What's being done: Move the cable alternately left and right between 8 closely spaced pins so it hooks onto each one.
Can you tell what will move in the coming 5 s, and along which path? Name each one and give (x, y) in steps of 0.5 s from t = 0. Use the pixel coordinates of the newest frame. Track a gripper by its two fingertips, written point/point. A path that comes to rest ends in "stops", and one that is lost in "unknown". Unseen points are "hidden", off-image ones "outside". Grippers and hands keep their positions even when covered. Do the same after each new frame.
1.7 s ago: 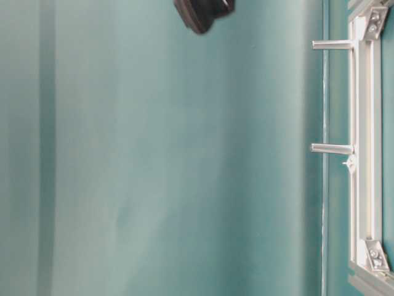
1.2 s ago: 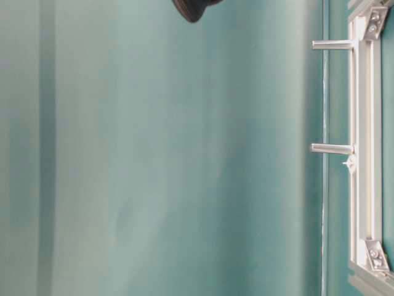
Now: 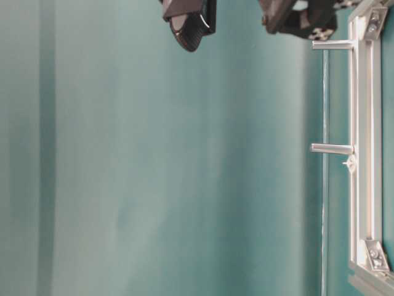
robot's right gripper: outside outside (388, 24)/(391, 5) (383, 94)/(387, 76) (383, 97)/(388, 79) outside outside outside outside outside outside

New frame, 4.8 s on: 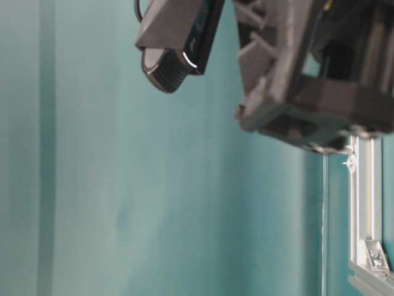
robot's right gripper: outside outside outside outside outside outside outside outside outside (384, 203)/(388, 185) (377, 253)/(382, 235)

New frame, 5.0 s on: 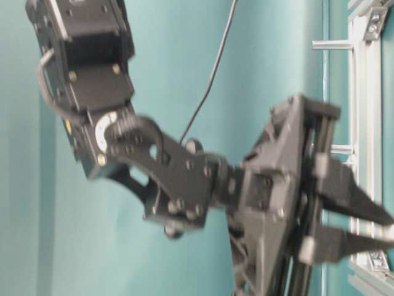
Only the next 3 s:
robot's right gripper: (376, 249)/(381, 232) (371, 292)/(376, 274) outside/(392, 285) outside outside outside outside

